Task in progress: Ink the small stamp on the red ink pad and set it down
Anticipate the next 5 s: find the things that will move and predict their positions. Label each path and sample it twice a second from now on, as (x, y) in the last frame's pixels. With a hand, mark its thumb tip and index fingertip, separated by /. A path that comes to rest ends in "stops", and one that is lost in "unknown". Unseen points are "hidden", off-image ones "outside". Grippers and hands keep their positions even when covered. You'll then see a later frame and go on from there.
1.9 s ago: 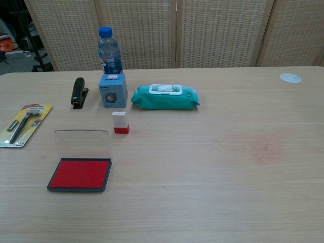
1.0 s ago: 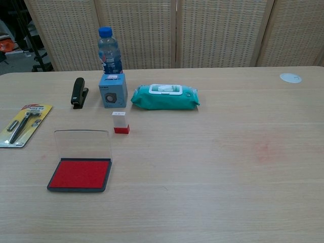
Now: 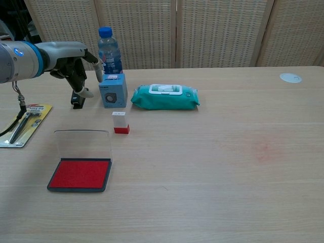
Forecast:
small white and red stamp: (120, 123) (120, 123) (120, 123) (120, 123) (120, 124) (121, 113) (95, 86) (60, 90) (50, 137) (60, 156) (68, 160)
silver and black robot hand: (92, 96)/(101, 81) (105, 111)/(112, 98) (112, 117)/(117, 107) (115, 118)/(118, 110) (117, 120)/(120, 114) (118, 110)/(121, 104) (90, 81)/(94, 75) (51, 83)/(58, 79) (40, 130)/(49, 125) (51, 152)/(59, 147) (60, 157)/(67, 151)

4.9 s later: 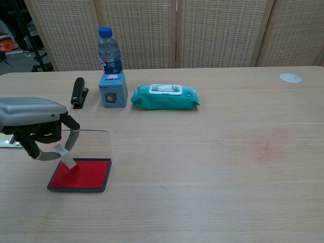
small white and red stamp: (67, 159) (72, 166) (73, 167) (74, 168) (74, 168) (73, 167) (63, 152) (21, 132) (5, 145) (12, 152) (19, 155)
silver and black robot hand: (59, 155)/(66, 150) (64, 161)/(71, 156) (67, 164)/(74, 159) (69, 167)/(75, 161) (69, 169)/(75, 162) (68, 166)/(73, 161) (57, 152)/(63, 146) (14, 131)/(21, 124) (1, 142)/(5, 135) (7, 150)/(12, 144) (12, 153)/(19, 147)

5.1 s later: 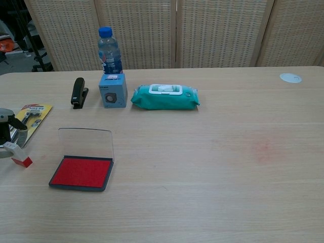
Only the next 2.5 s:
silver and black robot hand: (13, 153)/(19, 147) (14, 150)/(24, 146) (11, 153)/(25, 145) (6, 151)/(24, 140) outside outside

